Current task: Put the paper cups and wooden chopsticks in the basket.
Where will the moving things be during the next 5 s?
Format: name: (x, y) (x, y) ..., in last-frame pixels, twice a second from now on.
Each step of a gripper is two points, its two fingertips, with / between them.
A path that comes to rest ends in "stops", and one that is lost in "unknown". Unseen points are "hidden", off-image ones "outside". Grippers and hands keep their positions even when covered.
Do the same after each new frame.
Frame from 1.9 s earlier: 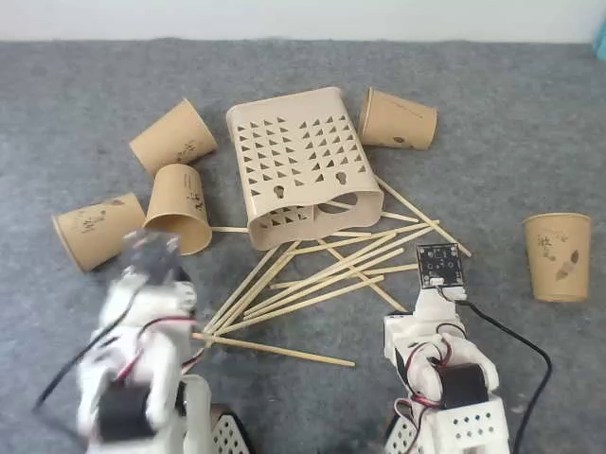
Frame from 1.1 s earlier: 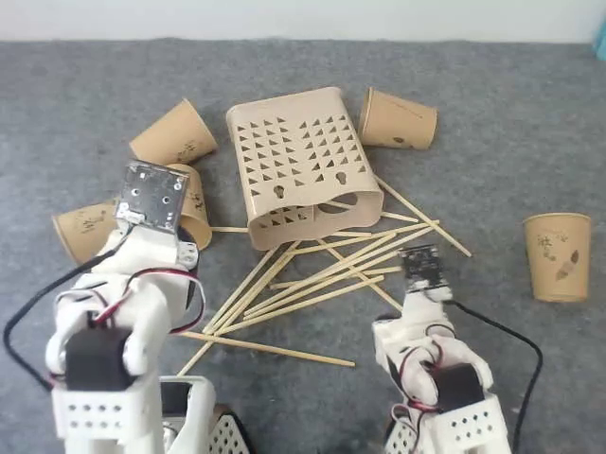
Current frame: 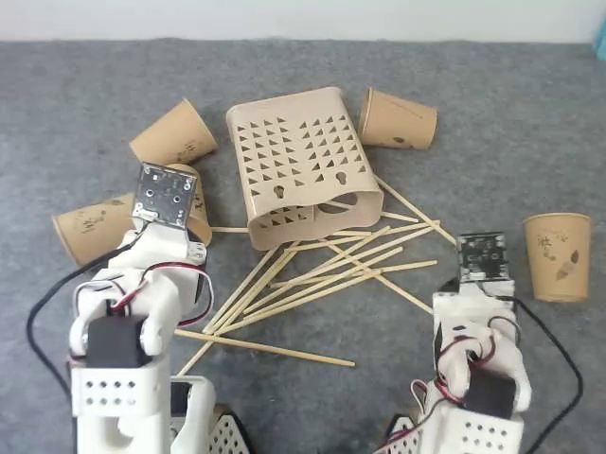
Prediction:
beige plastic basket: (304, 167) (304, 167) (304, 167) (304, 167) (304, 167) (304, 167) (304, 167) (304, 167) (305, 166) (310, 161) (310, 146)
left gripper: (165, 259)/(177, 261) (165, 259)/(177, 261) (171, 250)/(184, 252) (177, 223)/(193, 225) (221, 249)/(283, 279) (223, 226)/(277, 246) (221, 216)/(275, 229) (208, 212)/(273, 220) (220, 204)/(275, 213) (239, 192)/(258, 196) (239, 159)/(252, 162)
right gripper: (467, 287)/(450, 282) (471, 266)/(453, 259) (447, 278)/(432, 278) stops

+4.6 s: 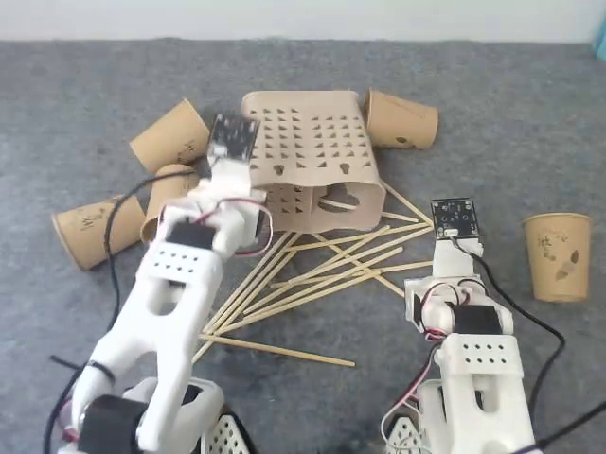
beige plastic basket: (311, 160) (310, 142) (309, 124) (309, 112) stops
brown paper cup: (558, 256) (558, 256) (558, 256) (558, 256) (558, 256) (558, 256) (558, 256) (558, 256) (558, 256) (559, 260) (561, 282)
left gripper: (242, 189)/(255, 192) (239, 152)/(251, 154) (235, 115)/(248, 116) (228, 88)/(257, 88) (214, 76)/(284, 74) (170, 151)/(241, 147) (167, 226)/(202, 226) (176, 242)/(200, 245) (180, 242)/(203, 249) stops
right gripper: (447, 280)/(432, 280) (447, 280)/(432, 280) (447, 280)/(432, 280) (447, 280)/(432, 280) (447, 280)/(432, 280) (447, 280)/(432, 280) (482, 269)/(464, 266) (575, 244)/(554, 235) (601, 221)/(582, 211) (592, 227)/(573, 218) (585, 259)/(572, 252)

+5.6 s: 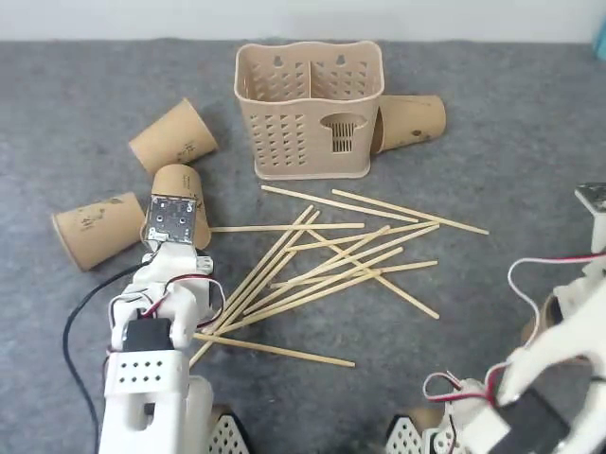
brown paper cup: (559, 328) (562, 327) (566, 322) (562, 297) (497, 197) (432, 97) (362, 67) (357, 76) (343, 91) stops
left gripper: (181, 242)/(205, 251) (181, 242)/(214, 250) (181, 242)/(227, 250) (181, 242)/(226, 250) (181, 242)/(226, 249) (181, 242)/(226, 248) stops
right gripper: (576, 316)/(565, 308) (591, 328)/(582, 320) (601, 329)/(593, 321) (597, 307)/(591, 298) (535, 209)/(526, 205) (473, 112)/(461, 111) (401, 76)/(389, 78) (404, 79)/(390, 81) (420, 78)/(395, 80) (506, 153)/(479, 150) (490, 264)/(468, 258)

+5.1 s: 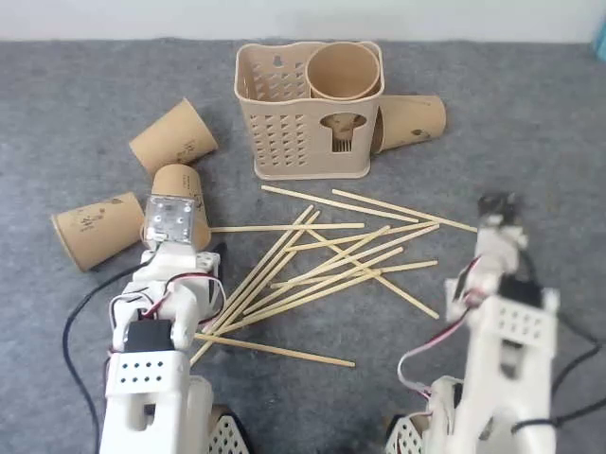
brown paper cup: (177, 210) (177, 210) (177, 210) (174, 208) (163, 197) (143, 134) (191, 93) (258, 60) (317, 41) (338, 69) (342, 81)
brown paper cup: (98, 231) (98, 231) (98, 231) (98, 231) (85, 202) (81, 190) stops
left gripper: (180, 239)/(224, 243) (175, 234)/(237, 229) (173, 225)/(241, 215) (183, 219)/(208, 215) (180, 201)/(193, 201) (168, 145)/(181, 147) (218, 107)/(230, 110) (283, 75)/(295, 79) (338, 53)/(350, 58) (318, 51)/(351, 56) (225, 70)/(281, 69)
right gripper: (482, 288)/(461, 282) (470, 296)/(452, 292) (470, 297)/(452, 293) (470, 297)/(452, 293) (470, 296)/(452, 292) (470, 296)/(452, 292) (469, 296)/(451, 292) (468, 296)/(450, 292) (467, 296)/(449, 292) (468, 296)/(450, 292) (473, 295)/(455, 290)

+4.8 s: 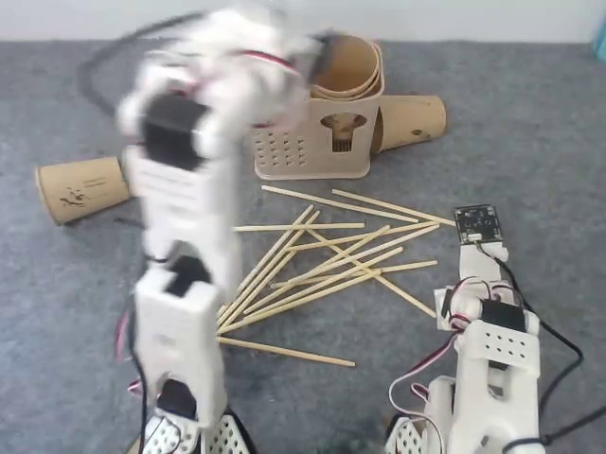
brown paper cup: (405, 122) (405, 122) (405, 122) (405, 122) (405, 122) (405, 129) (412, 156) (426, 182) stops
left gripper: (273, 34)/(336, 38) (154, 125)/(199, 115) (177, 183)/(209, 173) (185, 208)/(209, 200) stops
right gripper: (470, 296)/(452, 292) (479, 292)/(461, 288) (493, 227)/(474, 222) (492, 158)/(473, 152) (465, 115)/(447, 110) (441, 125)/(422, 124) (476, 148)/(457, 147) (537, 166)/(519, 160) (546, 180)/(527, 178) (471, 212)/(445, 228) (446, 204)/(425, 219)

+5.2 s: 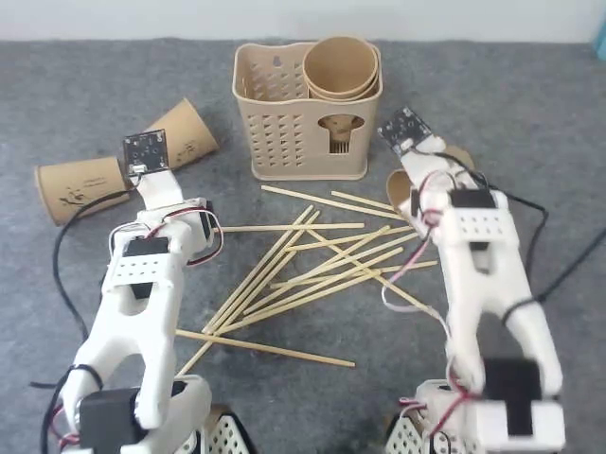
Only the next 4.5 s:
brown paper cup: (430, 184) (456, 175) (468, 141) (428, 96) (333, 68) (346, 64) (359, 60) (362, 53) (358, 44) (353, 48)
right gripper: (441, 197)/(423, 210) (480, 180)/(469, 185) (505, 146)/(494, 145) (471, 107)/(459, 106) (378, 80)/(365, 83) (389, 75)/(377, 78) (400, 70)/(388, 73) (402, 63)/(390, 66) (399, 54)/(387, 57) (393, 58)/(381, 61)

